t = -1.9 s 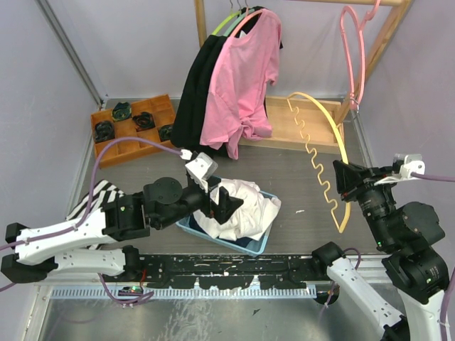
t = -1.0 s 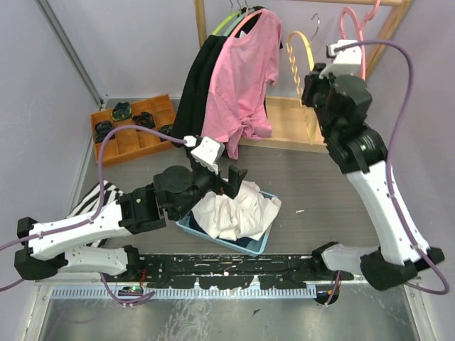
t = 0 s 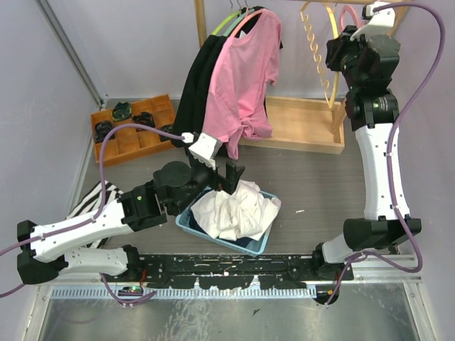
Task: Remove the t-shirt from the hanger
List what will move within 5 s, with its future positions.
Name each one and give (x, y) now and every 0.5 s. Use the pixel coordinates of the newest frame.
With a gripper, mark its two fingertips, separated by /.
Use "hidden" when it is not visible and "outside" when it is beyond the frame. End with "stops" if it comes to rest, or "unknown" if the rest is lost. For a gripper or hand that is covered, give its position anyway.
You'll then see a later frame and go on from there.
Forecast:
yellow wavy hanger: (322, 48) (321, 54) (330, 55) (321, 55) (319, 53) (322, 53) (321, 53) (323, 53) (320, 52) (318, 51) (323, 53)
robot's left gripper: (217, 151)/(243, 165) (214, 148)/(241, 162) (219, 144)/(245, 157) (216, 145)/(242, 158) (212, 154)/(237, 168) (215, 155)/(239, 169) (224, 159)/(247, 174) (233, 163)/(256, 176) (227, 161)/(250, 173) (216, 163)/(241, 174) (211, 171)/(235, 180)
robot's right gripper: (331, 43)/(335, 43) (329, 51)/(332, 51) (325, 53)/(342, 56) (350, 62)/(375, 68) (341, 108)/(364, 112) (336, 118)/(358, 122) (325, 131)/(347, 134) (324, 141)/(347, 143) (320, 143)/(343, 144) (311, 139)/(331, 140) (302, 119)/(321, 120)

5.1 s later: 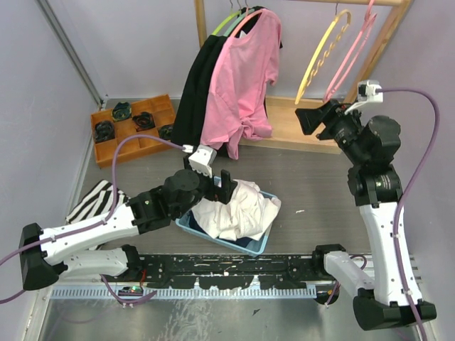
robot's left gripper: (212, 171)/(236, 181) (213, 174)/(237, 184) (212, 176)/(235, 186) (210, 180)/(233, 190) stops
robot's right gripper: (297, 111)/(315, 111) (257, 84)/(279, 82) (239, 75)/(261, 73) (219, 57)/(239, 57) (219, 58)/(238, 59) (228, 61)/(247, 63) (241, 46)/(256, 48) (231, 48)/(248, 49) (224, 49)/(241, 50) (222, 52)/(240, 54) (232, 54)/(251, 57)

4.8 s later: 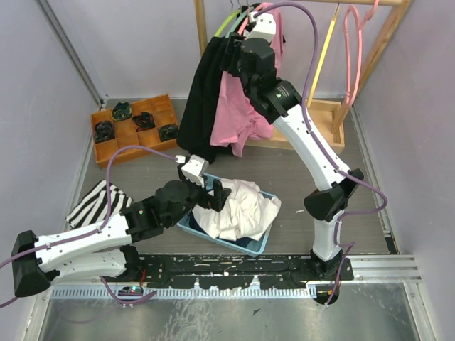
pink t-shirt: (245, 86) (253, 86) (257, 87) (257, 87) (259, 87) (266, 91) (275, 104) (285, 124) (288, 139) (289, 142) (290, 143)
salmon hanger with metal hook: (252, 32) (255, 37) (259, 39) (262, 40) (265, 41) (271, 41) (280, 53) (293, 79) (296, 102) (297, 109) (299, 109)
robot's left gripper: (207, 177)/(230, 188) (208, 178)/(231, 189) (209, 177)/(232, 188) (209, 176)/(232, 186) (210, 170)/(233, 181) (212, 162)/(235, 174) (209, 145)/(234, 159) (220, 102)/(249, 117) (255, 89)/(280, 103) (266, 81)/(291, 94) (282, 84)/(282, 84)
robot's right gripper: (227, 53)/(246, 55) (241, 53)/(258, 55) (250, 49)/(264, 51) (258, 47)/(263, 48) (259, 45)/(264, 45) (269, 37)/(274, 38) (280, 48)/(285, 48) (294, 94)/(299, 94) (300, 123)/(305, 122) (305, 131)/(310, 129) (307, 133)/(311, 132)

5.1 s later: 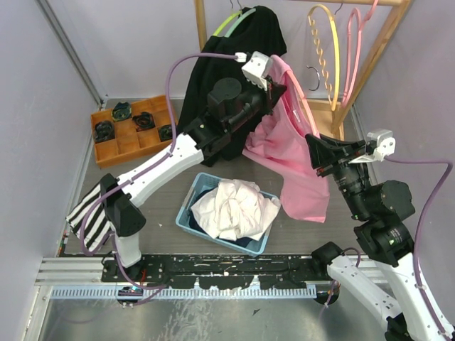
pink t-shirt: (290, 143) (286, 146) (285, 149) (285, 151) (285, 151) (285, 148) (283, 138) (281, 133) (280, 131) (279, 126) (279, 124)
salmon hanger with metal hook: (299, 109) (297, 114) (294, 117) (293, 119) (293, 119) (291, 116) (282, 103) (279, 98) (275, 95) (272, 87) (271, 85)
robot's left gripper: (284, 86)/(284, 86) (295, 116)/(296, 118) (273, 94)/(293, 115) (293, 80)/(306, 97) (299, 91)/(302, 96) (297, 94)/(297, 94) (291, 70)/(291, 70) (288, 66)/(288, 66) (283, 64)/(283, 64) (271, 51)/(271, 51) (271, 51)/(271, 51)
robot's right gripper: (307, 133)/(311, 132) (302, 130)/(307, 129) (301, 131)/(305, 130) (296, 135)/(301, 134) (297, 136)/(301, 134) (294, 136)/(306, 132) (305, 151)/(325, 145) (311, 164)/(317, 163) (314, 162)/(315, 162) (313, 169)/(313, 169) (308, 171)/(321, 170)

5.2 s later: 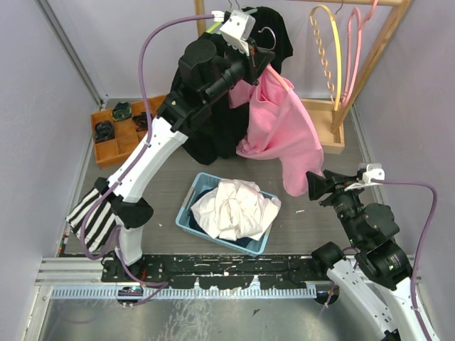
pink t-shirt: (279, 124) (280, 127) (280, 131) (281, 136) (280, 137) (275, 138) (265, 137) (260, 140) (263, 147) stops
salmon hanger with metal hook: (271, 85) (272, 86) (272, 86) (272, 88) (273, 90) (274, 91) (274, 100) (279, 118) (290, 137) (293, 142) (294, 142)
robot's left gripper: (271, 52)/(271, 52) (271, 53)/(271, 53) (269, 46)/(269, 46) (271, 48)/(271, 48) (272, 53)/(272, 53) (272, 53)/(272, 53) (273, 59)/(273, 59) (279, 85)/(279, 85) (299, 106)/(299, 106) stops
robot's right gripper: (307, 171)/(323, 170) (311, 163)/(311, 163) (311, 181)/(311, 181) (305, 177)/(317, 179) (311, 163)/(325, 162) (315, 167)/(315, 167) (310, 172)/(318, 174) (342, 154)/(359, 156) (300, 133)/(319, 130) (294, 137)/(309, 134) (298, 137)/(302, 136)

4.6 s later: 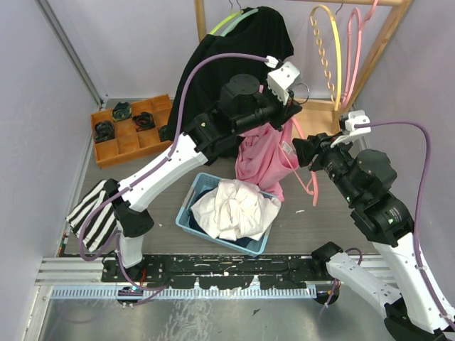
pink t-shirt: (264, 149) (265, 149) (269, 153) (269, 152) (266, 150) (262, 147) (261, 146) (260, 141) (249, 127) (238, 118) (231, 119)
salmon hanger with metal hook: (294, 141) (294, 142) (302, 146) (303, 147) (305, 147) (307, 146) (308, 147) (333, 144) (334, 146) (332, 147) (329, 147)
robot's left gripper: (300, 106)/(300, 106) (301, 108)/(301, 108) (286, 114)/(299, 129) (279, 116)/(293, 129) (287, 118)/(287, 118) (263, 100)/(263, 100) (266, 96)/(266, 96) (266, 85)/(266, 85) (257, 70)/(257, 70) (227, 60)/(227, 60) (203, 44)/(203, 44)
robot's right gripper: (294, 139)/(307, 136) (299, 137)/(301, 136) (305, 138)/(308, 138) (305, 141)/(308, 140) (306, 142)/(309, 141) (313, 146)/(316, 145) (315, 148)/(317, 147) (344, 151)/(347, 151) (347, 150)/(351, 150) (340, 149)/(343, 149) (337, 149)/(340, 149)

